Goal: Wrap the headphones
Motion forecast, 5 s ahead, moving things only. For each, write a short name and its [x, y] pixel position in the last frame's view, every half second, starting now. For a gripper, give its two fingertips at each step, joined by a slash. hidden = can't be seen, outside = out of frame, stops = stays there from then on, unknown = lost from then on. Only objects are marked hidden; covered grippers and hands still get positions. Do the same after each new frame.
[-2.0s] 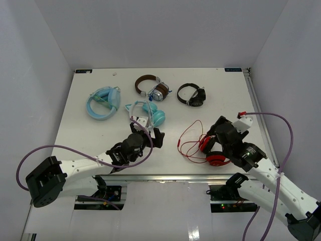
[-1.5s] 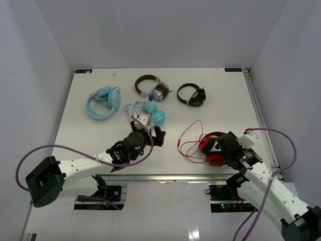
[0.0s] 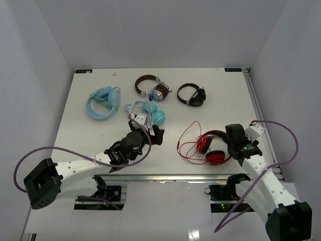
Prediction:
red headphones with cable: [213, 148] [213, 148] [202, 139] [192, 131] [185, 134] [183, 137] [183, 138] [183, 139] [177, 123] [162, 78] [164, 90]
robot's left gripper: [148, 126]/[164, 130] [147, 126]/[163, 129] [150, 126]/[165, 130] [161, 87]/[180, 93] [168, 90]/[183, 103] [168, 98]/[179, 113] [173, 105]/[182, 120] [177, 112]/[180, 116] [169, 113]/[172, 115] [134, 70]/[138, 70] [138, 79]/[142, 79]
robot's right gripper: [231, 139]/[241, 148] [225, 147]/[234, 155] [227, 146]/[228, 146] [212, 106]/[213, 106] [193, 117]/[194, 116] [192, 118]/[193, 117] [192, 120]/[193, 120] [193, 120]/[193, 119] [189, 119]/[202, 112] [188, 120]/[197, 111] [175, 121]/[181, 111]

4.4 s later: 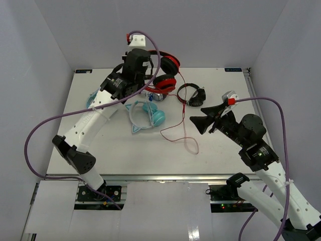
red headphones with cable: [161, 73] [164, 88] [164, 96] [162, 97] [161, 97] [155, 96] [147, 93] [147, 97] [146, 101] [149, 105] [151, 99]
robot's left gripper: [135, 69]/[139, 69] [138, 77]/[141, 77] [140, 86]/[143, 86] [138, 86]/[141, 86] [139, 87]/[143, 87] [129, 88]/[133, 88] [119, 85]/[122, 84] [116, 77]/[120, 77] [120, 88]/[123, 88] [123, 92]/[127, 93] [127, 90]/[131, 90]
robot's right gripper: [190, 117]/[200, 109] [179, 121]/[185, 111] [174, 120]/[180, 110] [175, 122]/[181, 111] [174, 119]/[175, 117] [190, 105]/[190, 105] [220, 98]/[220, 98] [241, 102]/[241, 102] [241, 118]/[250, 126] [200, 109]/[211, 107] [175, 146]/[180, 132]

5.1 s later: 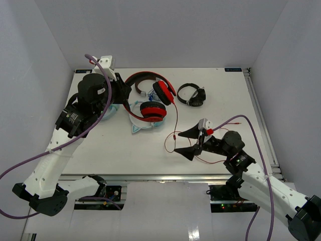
red headphones with cable: [151, 98] [151, 96] [151, 99] [154, 102] [154, 104] [153, 106] [155, 132] [153, 148] [157, 145] [161, 138] [156, 131]
robot's left gripper: [128, 88]/[131, 88] [129, 85]/[132, 85] [128, 86]/[131, 86] [135, 89]/[138, 89] [135, 90]/[137, 90] [134, 89]/[137, 89] [150, 110]/[151, 111] [150, 126]/[152, 128] [149, 124]/[151, 125] [143, 125]/[146, 126] [134, 118]/[137, 119]
robot's right gripper: [174, 148]/[178, 134] [169, 147]/[172, 134] [170, 142]/[174, 130] [166, 143]/[169, 133] [164, 145]/[165, 137] [162, 144]/[162, 144] [158, 136]/[158, 136] [161, 111]/[161, 111] [166, 101]/[166, 101] [169, 109]/[169, 109] [166, 110]/[166, 110]

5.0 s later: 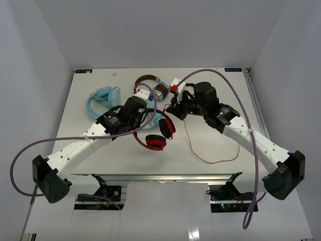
red headphones with cable: [156, 131] [151, 126] [150, 124] [151, 120] [151, 118] [150, 116] [150, 115] [150, 107] [150, 106] [152, 113] [160, 133]
robot's left gripper: [134, 118]/[137, 119] [127, 114]/[130, 115] [126, 115]/[129, 115] [128, 114]/[131, 114] [126, 115]/[129, 115] [125, 115]/[128, 114] [123, 115]/[126, 114] [124, 112]/[127, 110] [125, 112]/[128, 110] [128, 112]/[130, 111] [143, 122]/[146, 123]
robot's right gripper: [166, 110]/[166, 110] [156, 122]/[156, 122] [145, 130]/[145, 130] [137, 135]/[137, 135] [138, 141]/[138, 141] [136, 137]/[136, 137] [143, 141]/[143, 141] [146, 145]/[147, 144] [150, 148]/[150, 148] [152, 148]/[152, 148] [162, 133]/[162, 133]

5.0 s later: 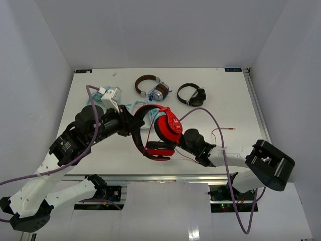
red headphones with cable: [160, 133] [164, 145] [160, 137] [157, 134] [157, 133] [157, 129] [155, 125] [158, 117] [158, 109] [157, 109] [157, 115]
robot's left gripper: [142, 121]/[145, 122] [147, 129]/[150, 131] [138, 125]/[141, 126] [134, 122]/[137, 123] [133, 122]/[136, 122] [134, 119]/[138, 119] [132, 119]/[135, 119] [132, 116]/[135, 115] [132, 112]/[135, 111] [131, 112]/[134, 111] [134, 116]/[137, 115]
robot's right gripper: [161, 135]/[161, 135] [173, 107]/[173, 107] [176, 109]/[176, 109] [180, 111]/[180, 111] [178, 114]/[178, 114] [159, 128]/[159, 128] [150, 139]/[151, 138] [146, 148]/[147, 148] [148, 151]/[148, 150] [153, 152]/[153, 152] [156, 153]/[157, 153]

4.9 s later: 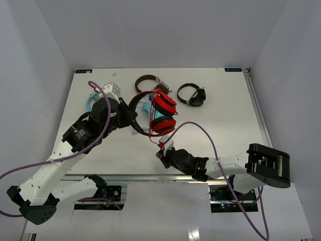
red headphones with cable: [157, 113] [157, 123] [160, 136] [159, 137] [155, 130] [153, 127] [152, 126] [151, 123] [152, 116] [154, 114] [159, 116]
robot's left gripper: [134, 114]/[137, 113] [136, 120]/[138, 119] [140, 124]/[143, 124] [144, 128]/[147, 130] [133, 120]/[136, 121] [128, 118]/[131, 118] [128, 117]/[131, 118] [125, 118]/[128, 118] [126, 115]/[129, 115] [126, 114]/[129, 113] [136, 116]/[139, 116]
robot's right gripper: [156, 154]/[156, 153] [161, 152]/[161, 152] [168, 146]/[168, 146] [175, 110]/[175, 110] [173, 109]/[173, 109] [174, 115]/[174, 115] [157, 124]/[157, 124] [142, 134]/[142, 133] [140, 144]/[141, 143] [146, 146]/[146, 146] [153, 144]/[153, 143]

